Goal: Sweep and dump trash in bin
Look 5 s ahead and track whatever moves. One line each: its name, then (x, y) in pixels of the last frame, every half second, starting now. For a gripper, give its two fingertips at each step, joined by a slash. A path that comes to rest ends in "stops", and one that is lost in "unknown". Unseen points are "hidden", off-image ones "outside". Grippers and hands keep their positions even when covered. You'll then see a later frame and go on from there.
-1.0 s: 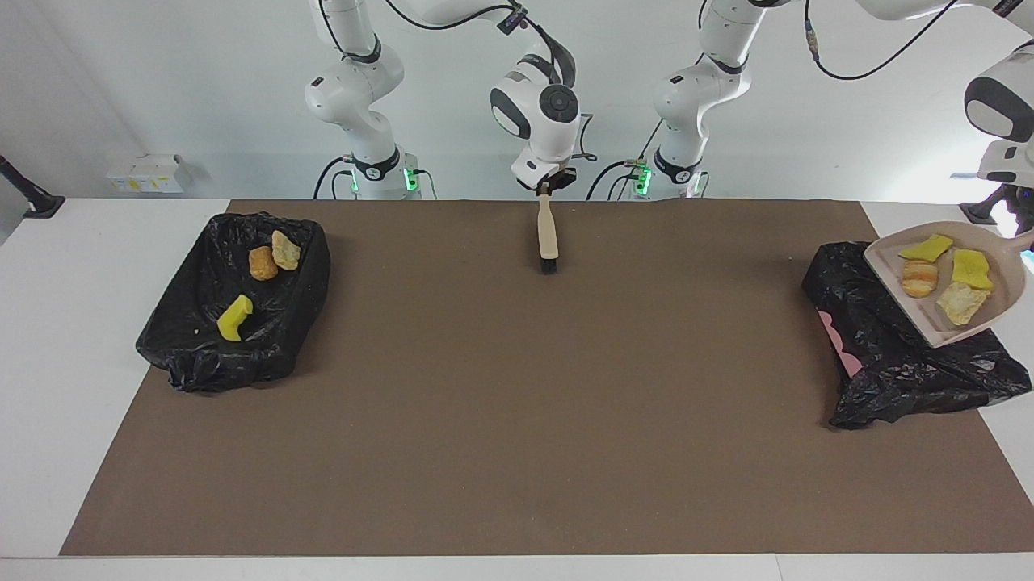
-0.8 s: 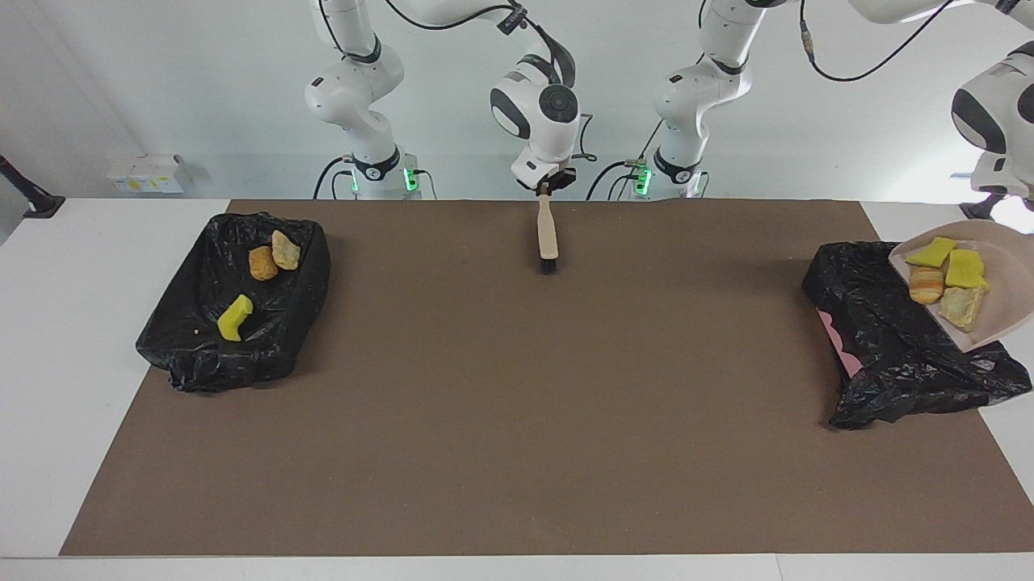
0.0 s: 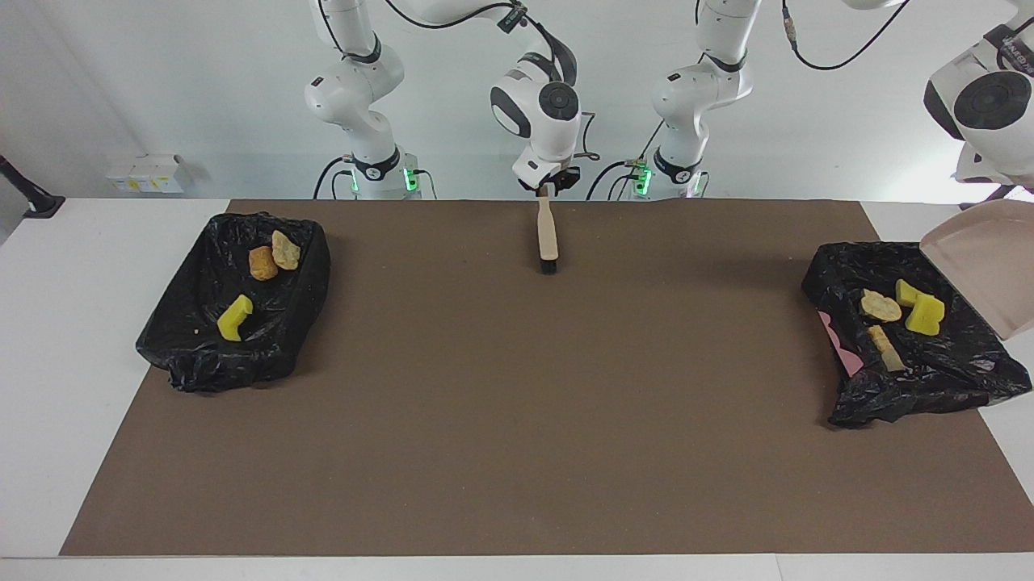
beige dustpan: (994, 263) (930, 271) (818, 286) (696, 305) (625, 318) (570, 335) (550, 347) stops
robot's left gripper: outside (985, 210)/(1000, 222) (862, 233)/(875, 244) (741, 247)/(756, 256) (653, 252)/(668, 256) (568, 283)/(583, 286) (550, 296)/(564, 297) (548, 297)/(582, 298) (622, 319)/(665, 312) (713, 312)/(760, 311) (798, 274)/(852, 276)
robot's right gripper: (538, 196)/(557, 195) (511, 225)/(543, 228) (400, 254)/(446, 259) (313, 201)/(366, 209) (291, 186)/(347, 195) (283, 187)/(338, 196) stops

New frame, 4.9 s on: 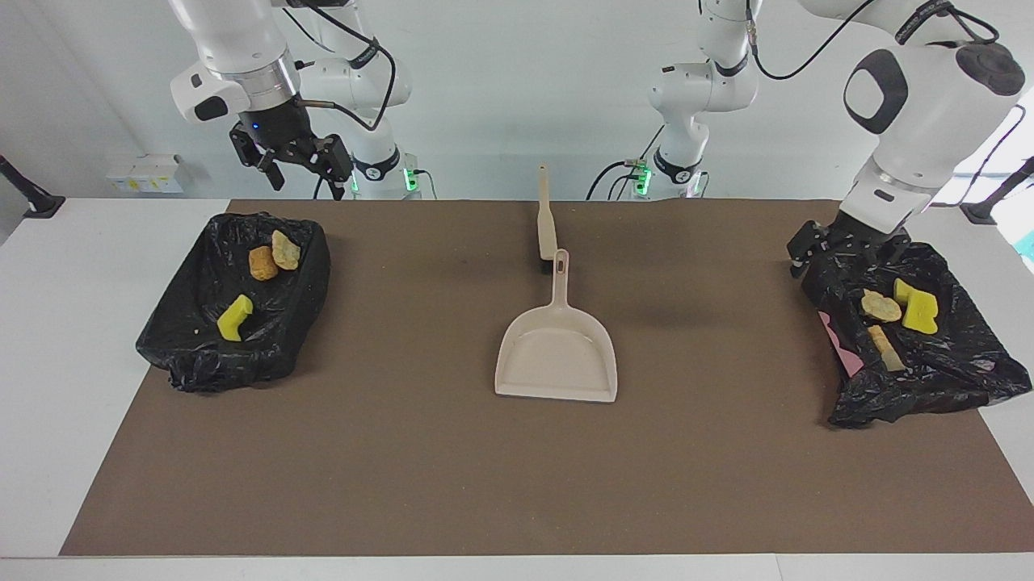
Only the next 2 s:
robot's left gripper: (792, 281)/(845, 284) (814, 222)/(869, 222) (804, 214)/(858, 214) stops

